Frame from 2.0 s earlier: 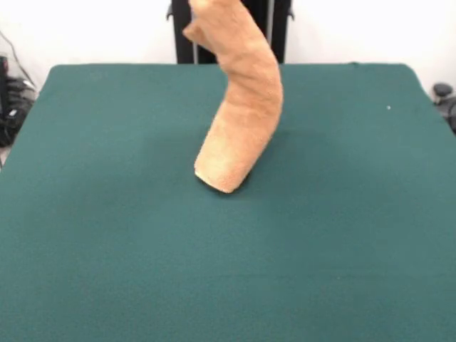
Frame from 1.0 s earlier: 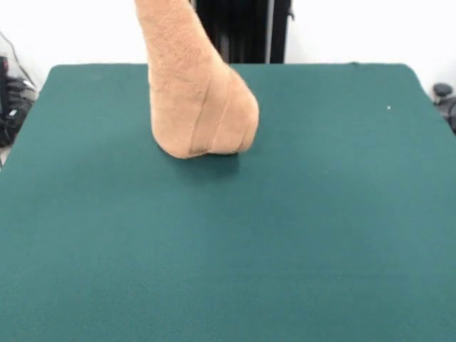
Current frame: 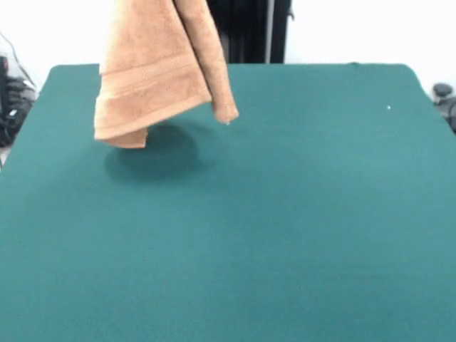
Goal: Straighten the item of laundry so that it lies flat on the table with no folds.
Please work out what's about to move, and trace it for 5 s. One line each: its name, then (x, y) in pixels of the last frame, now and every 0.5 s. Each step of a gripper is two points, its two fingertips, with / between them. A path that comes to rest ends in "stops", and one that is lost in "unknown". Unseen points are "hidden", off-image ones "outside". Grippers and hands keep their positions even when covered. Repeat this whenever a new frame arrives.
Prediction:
orange towel: (161, 68) (157, 91) (202, 93) (260, 107) (294, 135) (301, 167) (290, 209) (275, 235) (271, 239) (315, 228) (375, 235)
black two-finger gripper: outside outside outside outside (327, 2)/(350, 0) (319, 29)/(347, 24) (303, 97)/(335, 91) (276, 149)/(313, 145) (261, 149)/(301, 148) (323, 129)/(363, 125) (438, 108)/(455, 107)

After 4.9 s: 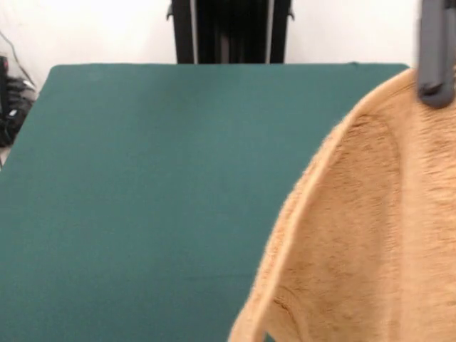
orange towel: (373, 232) (383, 249) (389, 271) (381, 287) (346, 297) (228, 288) (104, 275) (64, 278) (63, 277) (56, 280) (50, 292)
black two-finger gripper: (435, 103)/(455, 102) (449, 126)/(455, 126) (437, 186)/(446, 181) (388, 236)/(407, 225) (313, 242)/(334, 231) (172, 214)/(208, 207) (28, 185)/(68, 187) (0, 183)/(11, 183) (1, 194)/(38, 193) (0, 204)/(40, 205) (0, 225)/(41, 224)

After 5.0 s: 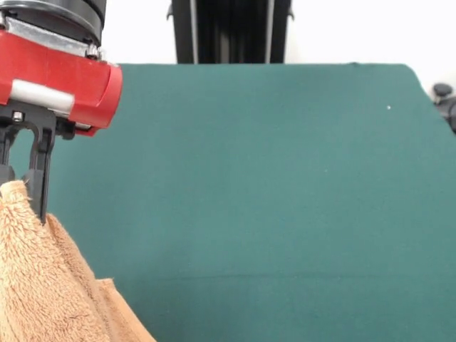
orange towel: (50, 292) (46, 304) (43, 318) (40, 308) (19, 316) (22, 332) (80, 337) (195, 336) (272, 330) (254, 318) (220, 309)
black two-finger gripper: (0, 225)/(41, 224) (1, 252)/(36, 247) (0, 274)/(11, 271) (0, 258)/(18, 256) outside outside (82, 341)/(108, 341) (183, 341)/(200, 340) (275, 329)/(283, 319) (252, 295)/(261, 285) (203, 266)/(215, 258)

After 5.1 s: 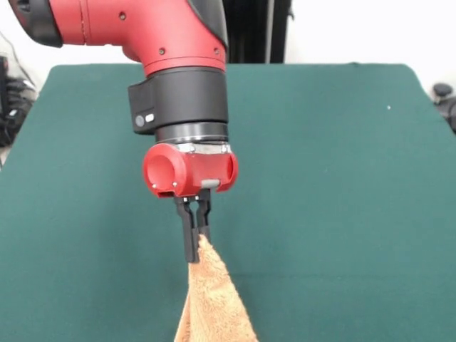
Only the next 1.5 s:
orange towel: (213, 308) (237, 303) (256, 298) (269, 285)
black two-finger gripper: (192, 261)/(206, 253) (234, 248)/(245, 240) (276, 228)/(286, 220) (307, 192)/(316, 185)

